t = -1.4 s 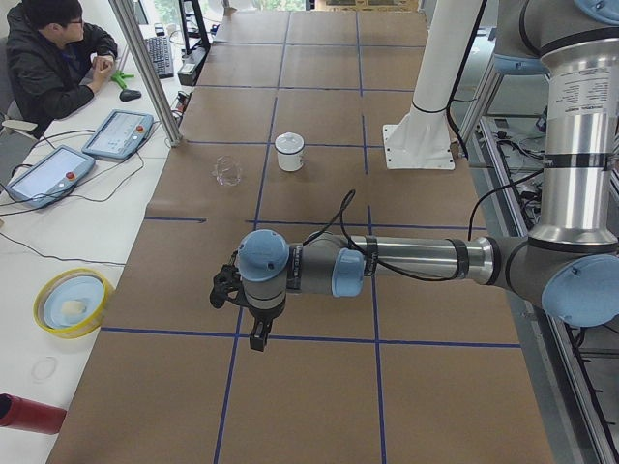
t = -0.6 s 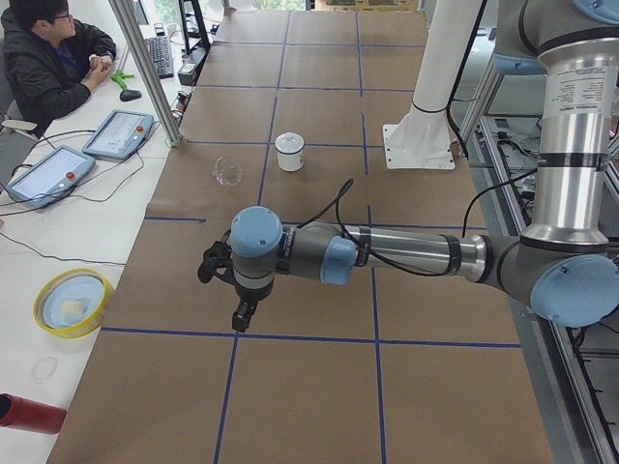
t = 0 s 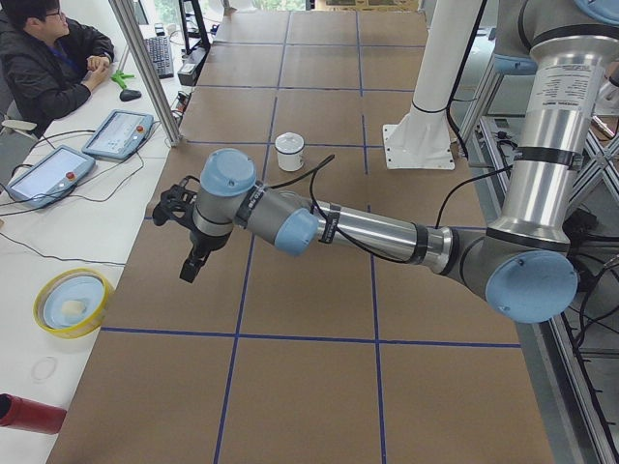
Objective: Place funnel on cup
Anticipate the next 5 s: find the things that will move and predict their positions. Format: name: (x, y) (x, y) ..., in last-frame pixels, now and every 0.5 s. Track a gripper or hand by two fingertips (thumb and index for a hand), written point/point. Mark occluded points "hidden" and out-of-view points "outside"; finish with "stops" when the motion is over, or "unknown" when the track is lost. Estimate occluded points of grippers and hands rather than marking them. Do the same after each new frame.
white round lid: (289, 142) (289, 142) (289, 142) (289, 142) (289, 142) (289, 142) (289, 142) (289, 142) (289, 142) (293, 138) (299, 131)
robot's left gripper: (189, 269)/(206, 238) (214, 190)/(221, 165) (250, 142)/(248, 123) (271, 135)/(266, 120) (281, 139)/(276, 124) (290, 143)/(285, 128) (290, 143)/(285, 132) (289, 143)/(285, 133) (288, 141)/(286, 136) (293, 130)/(291, 125) (299, 132)/(298, 125)

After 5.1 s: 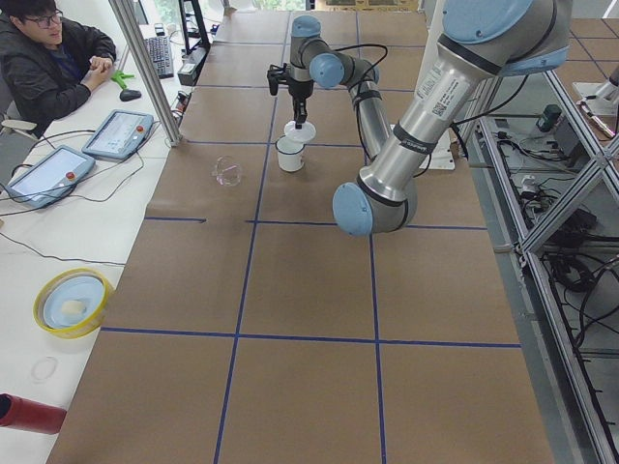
white round lid: (300, 130) (306, 149) (313, 168) (316, 179) stops
robot's left gripper: (301, 135)/(300, 128) (315, 163)/(314, 157) (315, 175)/(314, 168) (315, 177)/(314, 170) (311, 171)/(309, 154) (280, 151)/(271, 130) (254, 150)/(239, 129) (238, 166)/(222, 147) (228, 171)/(213, 154) (222, 168)/(212, 158) (220, 167)/(213, 160)

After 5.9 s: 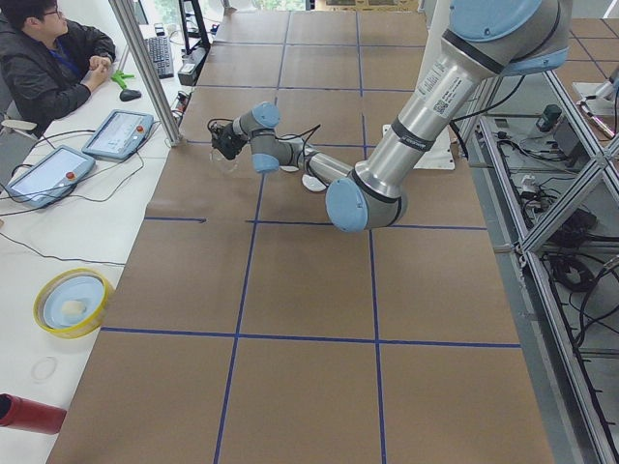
clear funnel: (224, 160) (238, 129) (258, 127) (279, 129) (292, 133) (290, 140) stops
human hand (person's right) on the left: (102, 62)/(109, 61) (102, 62)/(109, 61) (102, 62)/(109, 61) (102, 61)/(109, 60) (109, 67)/(117, 68) (127, 87)/(139, 90) stops
human hand (person's left) on the right: (91, 58)/(92, 68) (91, 59)/(92, 69) (91, 58)/(92, 68) (91, 58)/(92, 67) (85, 49)/(84, 54) (68, 24)/(62, 16) (67, 16)/(61, 8) (67, 9)/(62, 3) (67, 9)/(61, 2) (66, 11)/(59, 5) (66, 14)/(57, 7)
robot's left gripper: (216, 144)/(215, 143) (233, 112)/(232, 111) (260, 106)/(260, 106) (281, 123)/(280, 123) (281, 131)/(281, 130) (281, 133)/(280, 133) (284, 134)/(284, 134) (287, 135)/(281, 129) (283, 133)/(279, 117) (249, 173)/(258, 155) (232, 276)/(250, 250)

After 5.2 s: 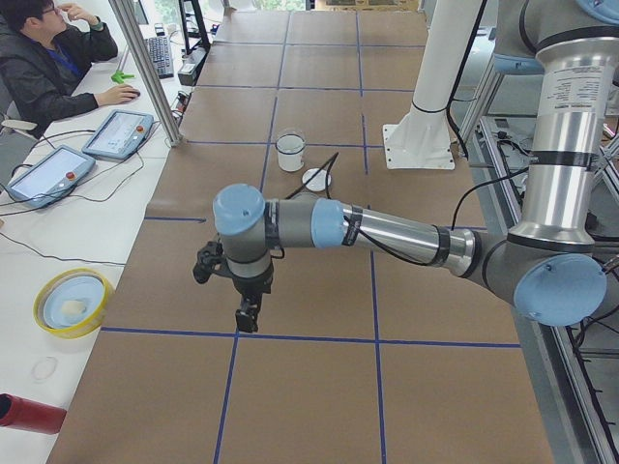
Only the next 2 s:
robot's left gripper: (252, 326)/(265, 292) (291, 359)/(297, 321) stops

